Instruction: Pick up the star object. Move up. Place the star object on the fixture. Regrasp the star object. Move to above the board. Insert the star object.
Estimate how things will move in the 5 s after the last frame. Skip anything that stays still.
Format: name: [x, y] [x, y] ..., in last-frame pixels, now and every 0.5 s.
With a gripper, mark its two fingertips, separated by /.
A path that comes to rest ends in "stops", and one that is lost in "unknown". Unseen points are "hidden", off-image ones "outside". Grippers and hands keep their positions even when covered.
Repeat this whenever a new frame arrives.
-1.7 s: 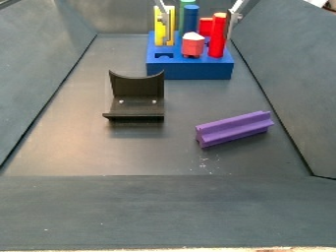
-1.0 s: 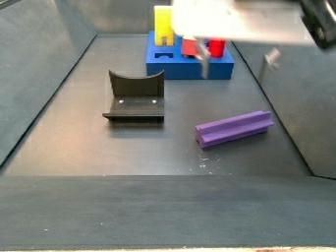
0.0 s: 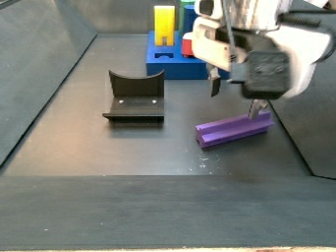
purple star-shaped peg: [234, 129] [234, 129] [234, 129] [234, 129] [234, 129] [234, 129] [234, 128] [233, 125] [233, 123] [233, 120] [236, 114]
gripper: [215, 96]/[249, 115] [216, 108]/[246, 132] [224, 118]/[253, 145] [220, 116]/[243, 144] [212, 114]/[234, 141] [213, 119]/[236, 147] [210, 118]/[230, 145] [213, 121]/[224, 137] [216, 123]/[224, 134] [218, 125]/[227, 137] [220, 116]/[229, 128]

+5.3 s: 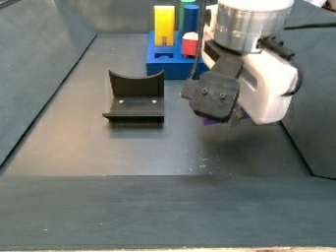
purple star-shaped peg: [238, 108] [241, 96] [243, 84] [247, 67] [252, 45] [236, 33] [208, 29] [185, 26] [168, 20] [159, 17] [150, 17]
gripper: [221, 109]/[231, 121] [223, 99]/[232, 111] [226, 87]/[236, 99] [229, 73]/[241, 85] [235, 51]/[248, 62] [215, 40]/[231, 49] [192, 37]/[210, 43] [173, 37]/[192, 41] [157, 27]/[177, 30] [148, 23]/[168, 26] [141, 22]/[161, 23]

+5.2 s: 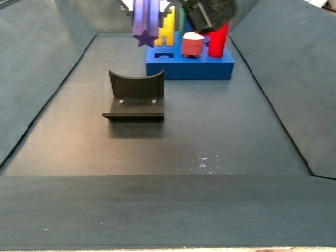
purple star-shaped peg: [146, 17] [137, 17] [138, 39] [137, 63] [136, 71] [136, 76] [135, 78] stops
gripper: [136, 22]/[157, 23] [128, 22]/[148, 23] [129, 44]/[148, 44] [129, 70]/[146, 70] [120, 87]/[150, 87] [113, 73]/[152, 73] [109, 50]/[150, 51] [105, 19]/[148, 18] outside stops

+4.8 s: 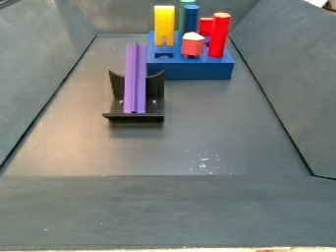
purple star-shaped peg: [135, 78] [135, 78] [135, 78] [135, 78] [135, 78] [135, 78] [135, 78] [138, 76] [144, 53] [144, 28] [143, 4]
gripper: outside outside outside outside [111, 2]/outside [113, 33]/[154, 30] [116, 55]/[154, 53] [129, 61]/[146, 60] [132, 39]/[150, 36] [131, 11]/[150, 9] outside

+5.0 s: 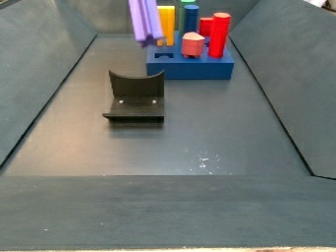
purple star-shaped peg: [143, 4] [161, 0] hidden hidden hidden [215, 0] [221, 5] [218, 13] [216, 19] [216, 20] [215, 22]
gripper: outside outside outside outside outside outside outside outside [211, 1]/outside [209, 1]/outside [207, 1]/outside

